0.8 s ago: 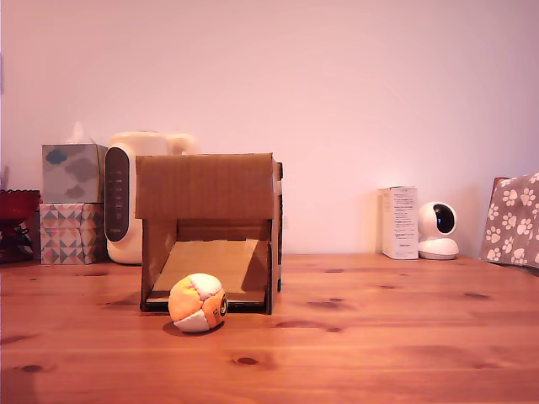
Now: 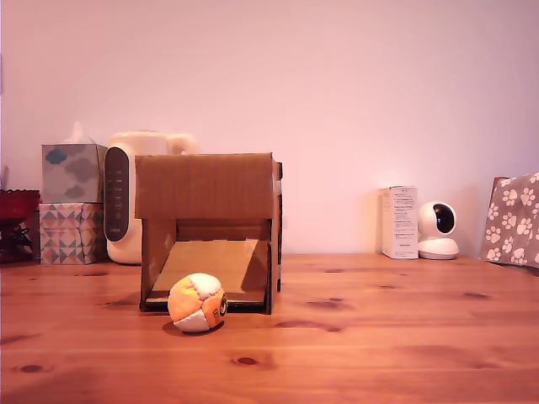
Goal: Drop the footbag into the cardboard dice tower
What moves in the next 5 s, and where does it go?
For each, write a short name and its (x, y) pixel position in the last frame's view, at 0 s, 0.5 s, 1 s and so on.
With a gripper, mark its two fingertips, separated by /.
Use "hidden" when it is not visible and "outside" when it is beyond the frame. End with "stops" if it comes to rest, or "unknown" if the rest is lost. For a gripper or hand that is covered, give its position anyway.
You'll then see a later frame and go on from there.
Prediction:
orange and white footbag: (197, 303) (197, 303) (197, 303) (197, 303) (197, 303) (197, 303) (194, 300) (186, 291) (181, 148) (186, 63) (204, 89)
gripper: outside outside (65, 110)/(66, 110) (142, 210)/(142, 210) (154, 240)/(185, 233) (179, 273)/(231, 271) (187, 306)/(228, 309) (191, 300)/(201, 300) (178, 157)/(187, 154) (187, 49)/(196, 45) (217, 89)/(224, 87)

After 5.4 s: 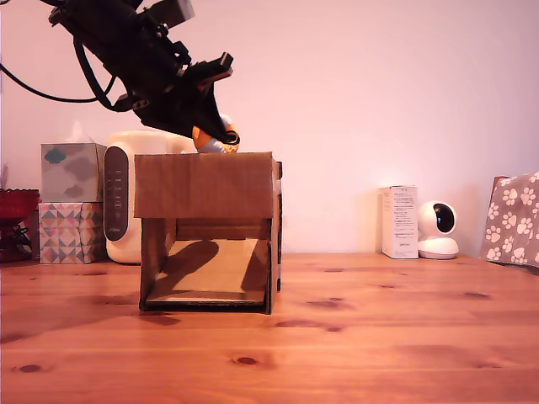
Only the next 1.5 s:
orange and white footbag: (216, 136) (195, 290) (187, 300) (187, 300)
gripper: (220, 139)/(230, 137) (211, 116)/(235, 108) (192, 66)/(193, 66) (143, 136)/(143, 136)

